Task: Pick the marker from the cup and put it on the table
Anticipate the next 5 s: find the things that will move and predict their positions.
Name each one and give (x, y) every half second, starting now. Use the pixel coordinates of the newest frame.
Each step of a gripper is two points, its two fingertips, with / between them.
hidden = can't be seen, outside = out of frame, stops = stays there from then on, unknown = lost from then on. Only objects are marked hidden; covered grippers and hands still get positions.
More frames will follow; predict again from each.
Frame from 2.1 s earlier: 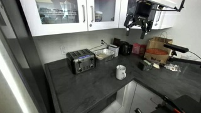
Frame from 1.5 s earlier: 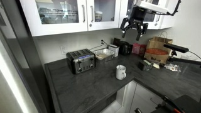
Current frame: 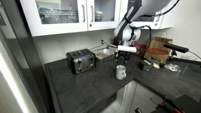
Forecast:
gripper: (124, 64)/(117, 63) (124, 66)/(119, 66) (124, 68)/(119, 68) (123, 70)/(119, 69) (122, 70)/(119, 70) (121, 70)/(120, 70) (121, 70)/(120, 70) (123, 71)/(119, 70) (121, 70)/(121, 70) (121, 68)/(121, 68) (123, 68)/(120, 67)

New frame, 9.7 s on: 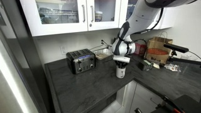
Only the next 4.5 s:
marker with orange cap: (120, 71) (121, 70) (121, 69) (121, 64) (118, 60) (109, 63) (105, 72) (102, 78) (100, 82) (100, 82)
gripper: (122, 69)/(120, 68) (122, 69)/(120, 68) (122, 66)/(120, 66) (123, 61)/(122, 61) (120, 56)/(118, 56) (110, 60)/(108, 59) (106, 70)/(104, 69) (103, 76)/(101, 76) (105, 72)/(98, 72) (107, 64)/(98, 63)

